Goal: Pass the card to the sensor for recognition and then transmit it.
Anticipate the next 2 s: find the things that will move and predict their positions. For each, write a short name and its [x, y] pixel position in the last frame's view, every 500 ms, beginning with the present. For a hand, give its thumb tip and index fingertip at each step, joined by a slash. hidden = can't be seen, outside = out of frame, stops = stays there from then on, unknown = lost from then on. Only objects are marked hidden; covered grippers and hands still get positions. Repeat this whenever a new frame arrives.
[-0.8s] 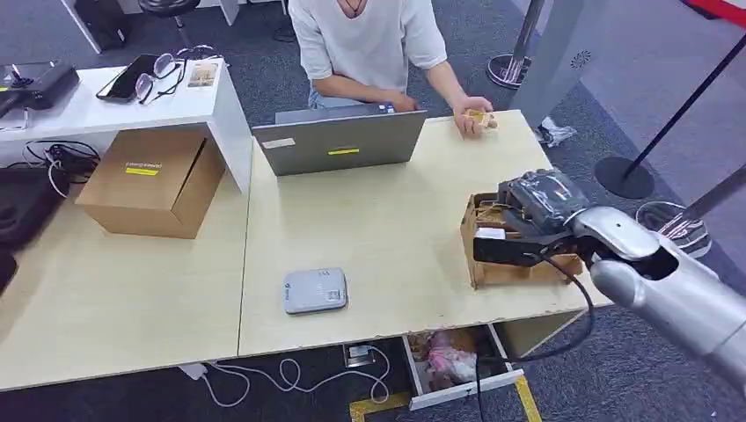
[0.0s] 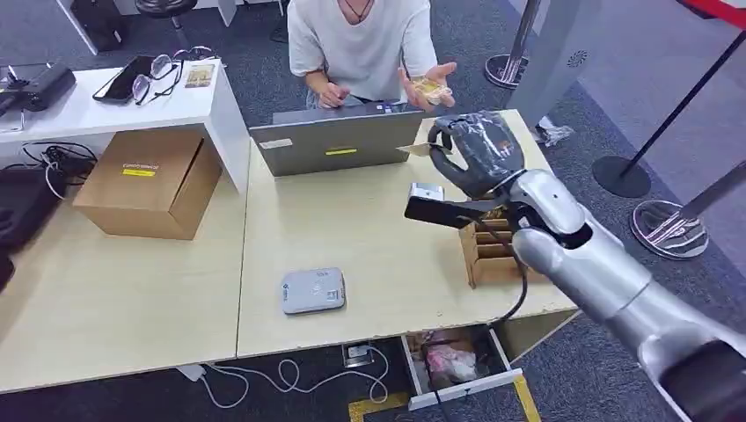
thin picture card: [417, 149] [381, 98] [416, 90] hidden hidden
yellow printed card: [430, 87] [404, 78] hidden hidden [473, 121]
robot hand: [435, 152]/[431, 140] [400, 108]/[396, 94] [423, 100]/[418, 82] [420, 101]/[410, 74] [417, 102]/[402, 66]
human hand on the left: [349, 90]/[342, 103] [360, 97]/[353, 111] [362, 101]/[351, 112] stops
human hand on the right: [455, 65]/[450, 103] [429, 57]/[420, 91] [435, 68]/[425, 103] [451, 86]/[443, 111] [468, 105]/[461, 120]

